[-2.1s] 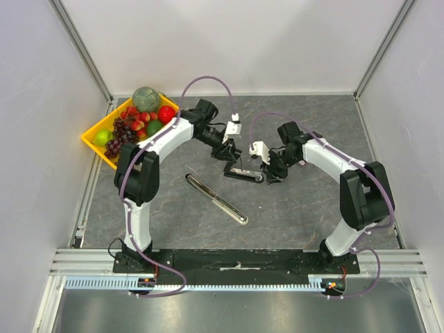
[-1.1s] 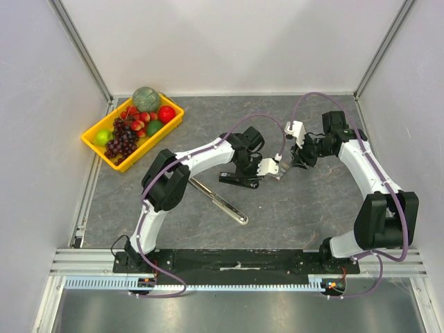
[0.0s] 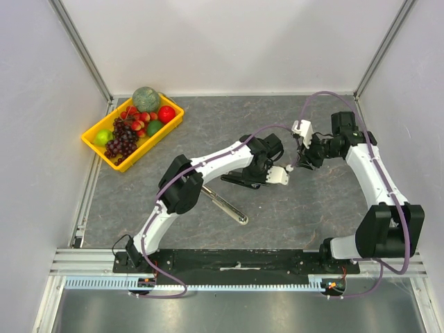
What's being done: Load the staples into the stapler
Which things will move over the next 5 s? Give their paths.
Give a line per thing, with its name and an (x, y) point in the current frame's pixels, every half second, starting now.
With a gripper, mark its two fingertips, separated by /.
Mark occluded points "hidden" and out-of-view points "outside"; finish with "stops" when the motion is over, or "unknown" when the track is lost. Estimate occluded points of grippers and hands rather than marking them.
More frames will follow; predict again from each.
black stapler: (241, 180) (239, 181) (238, 182) (238, 182) (238, 182) (237, 186) (238, 185) (240, 180) (236, 175) stops
robot's left gripper: (249, 179)/(248, 185) (245, 182)/(243, 195) (247, 166)/(245, 177) (246, 174)/(245, 180) (247, 177)/(244, 189) (247, 184)/(246, 189) (248, 183)/(247, 188) (250, 175)/(250, 180) (245, 169)/(246, 173) (242, 167)/(244, 177) (245, 173)/(245, 177)
robot's right gripper: (295, 164)/(297, 157) (304, 157)/(307, 150) (306, 156)/(310, 149) (307, 156)/(311, 149) (306, 156)/(310, 149) (307, 152)/(315, 139) (292, 167)/(301, 150) (269, 183)/(271, 165) (255, 174)/(257, 158) (253, 174)/(254, 158) (257, 177)/(259, 162)

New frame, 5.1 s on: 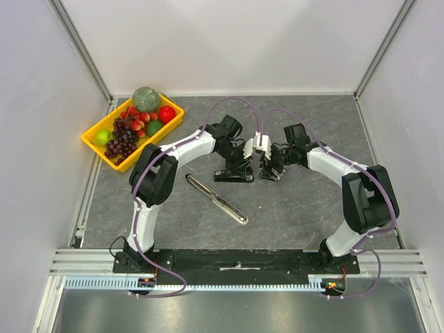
robot's left gripper: (245, 173)/(245, 177) (247, 172)/(247, 177) (244, 166)/(246, 183) (207, 131)/(215, 151) (168, 133)/(186, 149) (171, 138)/(188, 154) (174, 141)/(189, 156) stops
robot's right gripper: (258, 177)/(259, 162) (265, 174)/(268, 158) (278, 169)/(283, 151) (297, 152)/(314, 134) (313, 138)/(329, 130) (300, 152)/(309, 144) (278, 164)/(282, 158) (279, 169)/(282, 164) (281, 171)/(283, 166) stops

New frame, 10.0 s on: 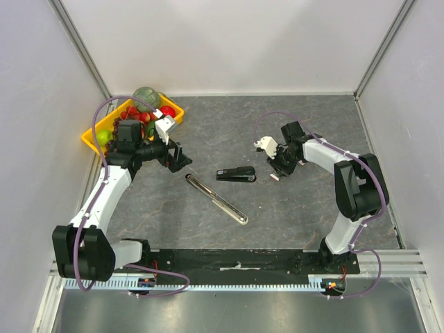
beige and metal stapler: (217, 199) (217, 199) (217, 199) (217, 199) (217, 199) (217, 199) (217, 199) (222, 193) (222, 201) (223, 210) (223, 213)
robot's left gripper: (178, 146)/(191, 159) (178, 146)/(191, 159) (178, 146)/(191, 160) (179, 146)/(191, 160) (190, 154)/(189, 175) (202, 172)/(193, 191) (202, 182)/(198, 193) (201, 187)/(200, 192) (199, 195)/(198, 202) (202, 206)/(200, 213) (205, 195)/(201, 214)
robot's right gripper: (279, 175)/(280, 172) (280, 175)/(281, 172) (280, 175)/(280, 174) (281, 167)/(281, 166) (279, 166)/(279, 165) (279, 175)/(279, 174) (270, 183)/(271, 182) (260, 195)/(260, 194) (255, 200)/(255, 199) (256, 196)/(256, 195) (261, 205)/(261, 204)

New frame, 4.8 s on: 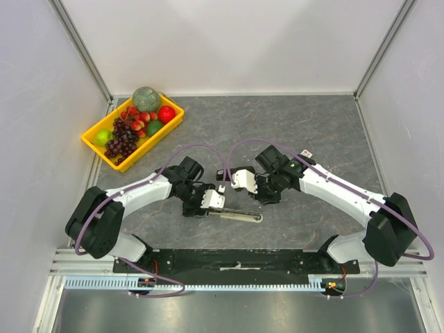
robot's left gripper: (205, 201)/(201, 216) (187, 178)/(190, 198) (166, 166)/(178, 182) stops
robot's right gripper: (261, 203)/(261, 202) (258, 208)/(258, 207) (255, 212)/(255, 212) (255, 214)/(255, 213) (254, 214)/(254, 213) (253, 212)/(253, 211) (253, 211)/(253, 211) (253, 213)/(253, 212) stops

